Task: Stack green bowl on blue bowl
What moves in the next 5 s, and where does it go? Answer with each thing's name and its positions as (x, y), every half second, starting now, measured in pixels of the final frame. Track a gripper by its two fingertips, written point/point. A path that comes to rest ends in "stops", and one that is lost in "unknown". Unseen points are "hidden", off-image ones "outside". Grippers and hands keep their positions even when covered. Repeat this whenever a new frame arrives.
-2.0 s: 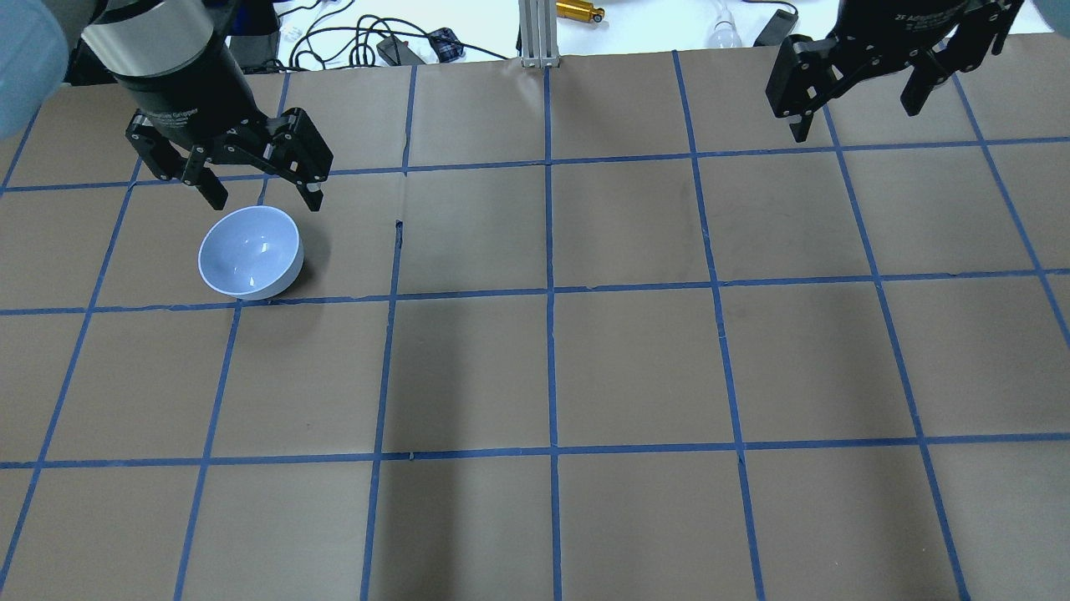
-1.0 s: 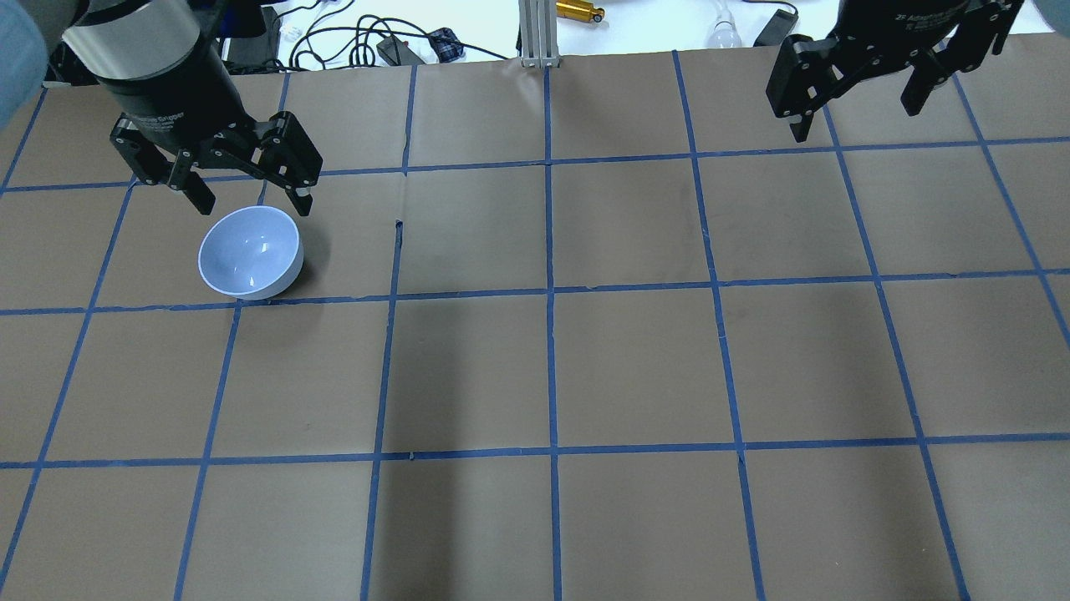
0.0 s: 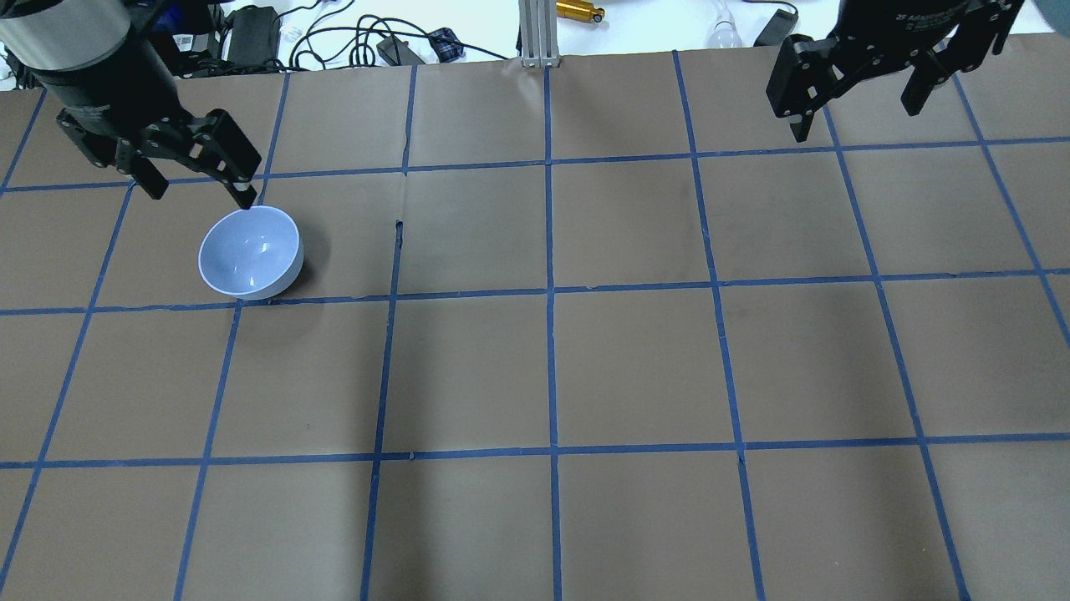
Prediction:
robot's left gripper: (165, 195)/(248, 204) (13, 216)/(76, 242) outside outside outside outside outside outside outside outside outside

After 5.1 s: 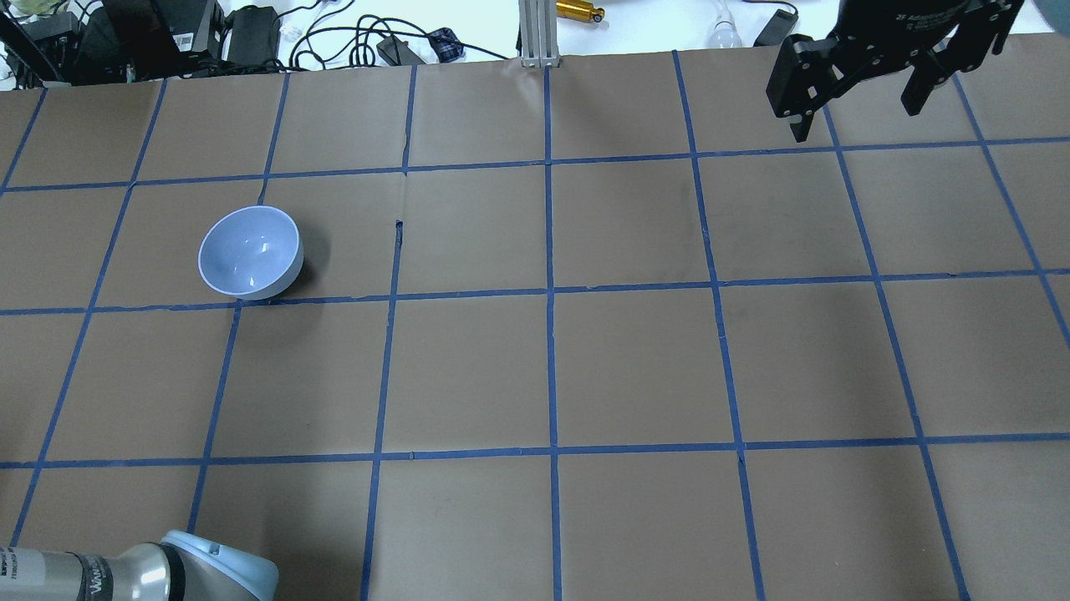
green bowl: hidden hidden hidden hidden hidden hidden hidden (28, 216) (95, 182) (163, 194) (209, 222)
robot's left gripper: outside outside outside outside outside outside outside outside (108, 229)/(109, 232) (199, 242)/(201, 244) (235, 262)/(237, 264)

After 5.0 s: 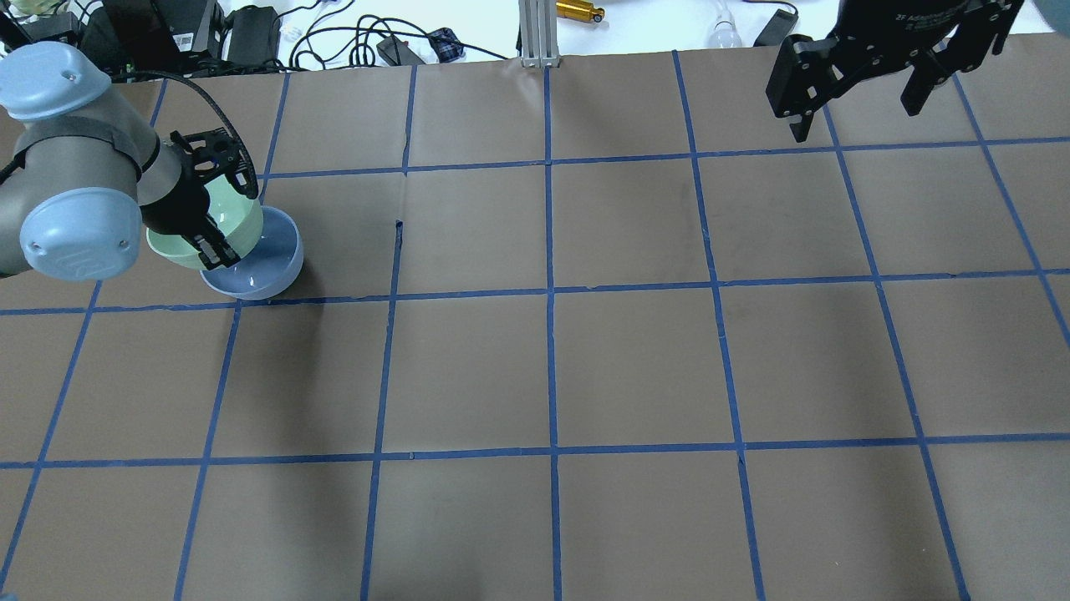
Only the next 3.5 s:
green bowl: (206, 220) (236, 240) (246, 246) stops
robot's left gripper: (233, 261)/(234, 264) (250, 264)/(253, 269) (230, 238)/(259, 276) (210, 216)/(268, 239) (227, 219)/(306, 217) (253, 231)/(338, 221) (261, 233)/(347, 224) (252, 232)/(339, 223)

